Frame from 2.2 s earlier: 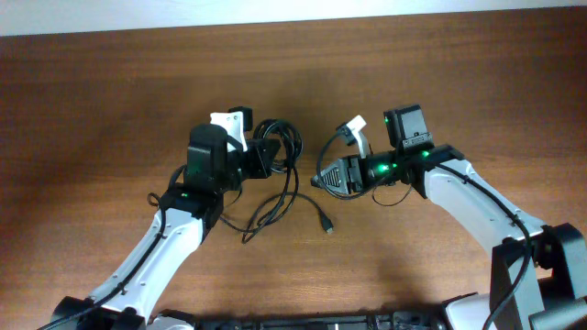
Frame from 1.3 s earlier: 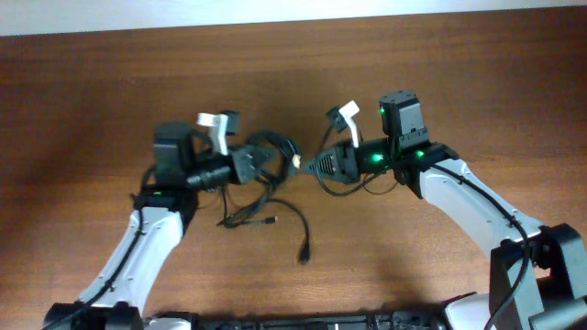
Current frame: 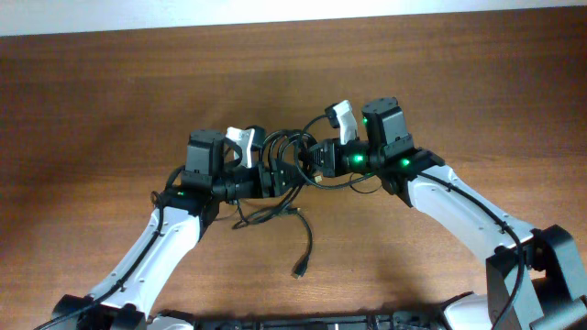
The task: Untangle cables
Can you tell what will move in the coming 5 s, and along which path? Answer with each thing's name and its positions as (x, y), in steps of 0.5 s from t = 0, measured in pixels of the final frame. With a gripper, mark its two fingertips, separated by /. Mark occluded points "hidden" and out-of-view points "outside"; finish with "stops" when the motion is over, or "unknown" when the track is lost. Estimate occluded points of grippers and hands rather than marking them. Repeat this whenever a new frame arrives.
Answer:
black cable with small plugs: (282, 177) (286, 163) (287, 151) (296, 153) (305, 164) (319, 202) (319, 202) (319, 201) (316, 200) (331, 165) (361, 152)
black cable with wide plug: (288, 192) (280, 194) (278, 192) (280, 194) (288, 199) (312, 218) (312, 218) (312, 218) (310, 216) (305, 210) (303, 198)
black looped cable: (286, 167) (288, 156) (288, 149) (295, 152) (296, 163) (286, 207) (286, 207) (286, 207) (286, 204) (295, 190) (281, 168)
robot's left gripper: (282, 174)/(303, 173) (286, 167)/(286, 167) (272, 148)/(273, 148) (290, 161)/(290, 161) (275, 141)/(279, 140) (270, 168)/(276, 165) (284, 177)/(312, 168) (248, 174)/(285, 160) (265, 186)/(302, 194) (271, 181)/(300, 193) (242, 159)/(242, 159)
robot's right gripper: (302, 155)/(303, 155) (305, 166)/(305, 166) (303, 191)/(318, 185) (308, 163)/(314, 160) (307, 175)/(309, 174) (322, 183)/(332, 182) (321, 183)/(335, 181) (313, 197)/(336, 187) (316, 190)/(317, 190) (300, 155)/(300, 155) (461, 124)/(461, 124)

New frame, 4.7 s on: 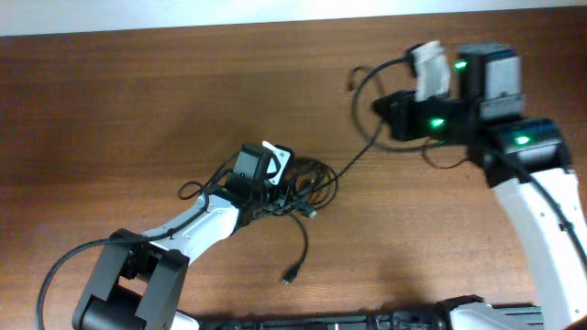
black cable with small plugs: (338, 151) (376, 152) (343, 162) (319, 170) (310, 157) (318, 130) (406, 119) (424, 121) (393, 131) (370, 138) (365, 129)
black cable with wide plug: (303, 207) (303, 192) (305, 191) (305, 191) (305, 191) (305, 192) (305, 191) (306, 191) (312, 191) stops
black looped cable: (299, 185) (270, 156) (263, 159) (273, 165) (273, 166) (274, 167) (279, 163) (284, 162) (295, 159) (295, 160) (291, 161)
robot's left gripper: (282, 185)/(290, 188) (208, 143)/(209, 143) (221, 158)/(230, 155) (238, 187)/(274, 177) (240, 184)/(274, 175) (244, 183)/(280, 174) (248, 196)/(248, 196) (233, 188)/(264, 177) (209, 204)/(248, 193) (277, 115)/(315, 131) (330, 135)/(330, 135)
robot's right gripper: (375, 107)/(375, 107) (480, 130)/(481, 130) (400, 142)/(420, 145) (326, 159)/(344, 158) (313, 167)/(314, 167) (329, 116)/(329, 115) (500, 76)/(500, 76) (484, 76)/(484, 76) (427, 96)/(427, 96) (404, 102)/(404, 102) (405, 104)/(405, 104)

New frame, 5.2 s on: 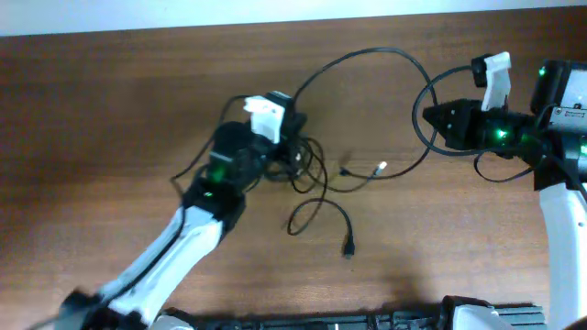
black cable with small plugs: (363, 124) (293, 133) (280, 128) (312, 116) (344, 104) (376, 92) (370, 100) (479, 97) (531, 129) (564, 170) (581, 192)
black cable with wide plug: (310, 192) (308, 194) (308, 194) (312, 195) (317, 196) (321, 197) (323, 201) (303, 209) (301, 209) (303, 207) (305, 205)
black looped cable: (288, 161) (279, 161) (277, 163) (288, 165) (299, 167) (310, 169) (325, 174) (276, 177) (270, 175) (276, 171) (280, 170)
robot's left gripper: (308, 116)/(308, 116) (275, 100)/(275, 100) (273, 104)/(273, 104) (279, 107)/(279, 107) (282, 110)/(282, 110) (249, 161)/(281, 140) (300, 174)/(311, 172) (226, 190)/(226, 190) (231, 192)/(268, 176) stops
robot's right gripper: (425, 113)/(425, 113) (315, 171)/(315, 171) (285, 162)/(289, 154) (284, 147)/(287, 142) (284, 146)/(284, 146) (376, 104)/(376, 104) (373, 111)/(373, 111) (473, 98)/(473, 98) outside outside (497, 67)/(529, 84)

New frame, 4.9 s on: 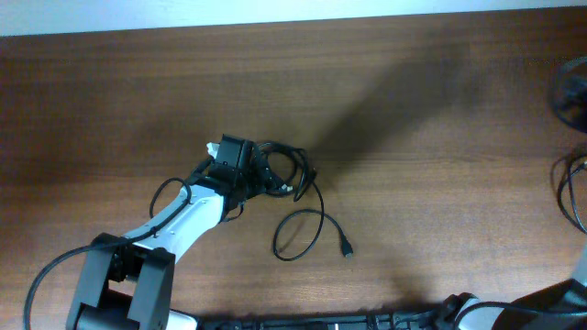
black cable with wide plug: (305, 205) (305, 205) (305, 205) (305, 205) (305, 205) (304, 199) (299, 180) (293, 159) (298, 155) (373, 128) (447, 128)
black looped cable: (280, 170) (280, 170) (280, 170) (280, 170) (280, 170) (281, 168) (280, 162) (276, 156) (263, 162) (240, 177) (220, 180)
robot's left gripper: (233, 190)/(269, 174) (233, 190)/(270, 174) (233, 190)/(270, 174) (222, 170)/(255, 162) (206, 166)/(248, 156) (216, 177)/(255, 164) (228, 180)/(264, 167) (228, 176)/(262, 164) (263, 162)/(263, 162) (173, 205)/(173, 205) (134, 224)/(134, 224)
robot's right gripper: (571, 82)/outside (347, 94)/(380, 92) (334, 170)/(374, 153) (350, 159)/(396, 154) (290, 170)/(308, 166) (293, 147)/(293, 147) (280, 94)/(280, 94) (277, 76)/(277, 76) (275, 71)/(275, 71) (501, 46)/(501, 46) outside

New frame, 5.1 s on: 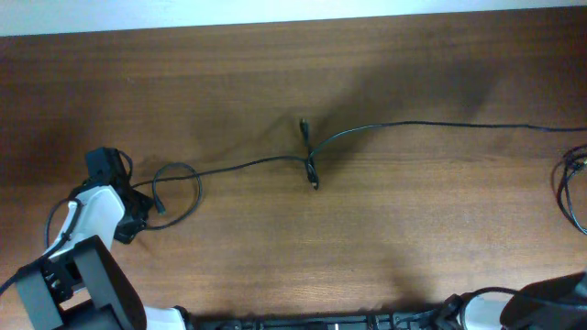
black cable with wide plug: (459, 130) (476, 115) (493, 100) (510, 84) (520, 92) stops
black looped cable: (216, 180) (245, 178) (275, 177) (305, 176) (307, 176) (330, 187) (332, 189) (386, 140) (415, 105) (412, 98) (413, 99)
robot's left gripper: (134, 226)/(134, 226) (191, 179)/(191, 179) (245, 169)/(245, 169) (249, 167)/(249, 167) (253, 168)/(253, 168) (284, 178)/(284, 178) (280, 182)/(286, 178) (269, 183)/(301, 162) stops
robot's right gripper: outside (556, 56)/(556, 56) (566, 34)/(566, 34) (558, 49)/outside (370, 127)/(409, 133) (308, 181)/(348, 188) (332, 189)/(335, 190) (397, 140)/(397, 141) (420, 94)/(421, 94) (386, 71)/(420, 78) (507, 125)/(528, 135)

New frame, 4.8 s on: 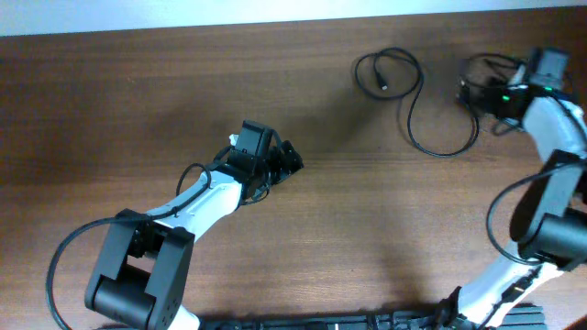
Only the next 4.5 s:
black looped cable: (413, 99) (413, 99) (401, 96) (386, 80) (383, 76) stops
robot's left gripper: (269, 181)/(300, 160) (268, 179)/(299, 157) (268, 178)/(299, 156) (267, 179)/(299, 157) (190, 160)/(237, 151) (128, 199)/(186, 189) (62, 257)/(123, 229) (70, 273)/(130, 247) (156, 194)/(207, 194) (174, 195)/(221, 197)
robot's right gripper: (481, 98)/(510, 114) (479, 140)/(496, 147) (458, 127)/(458, 127) (413, 76)/(451, 80) (442, 84)/(492, 87) (428, 106)/(474, 106) (418, 130)/(461, 132) (403, 140)/(446, 136) (402, 145)/(445, 141) (402, 148)/(445, 143)

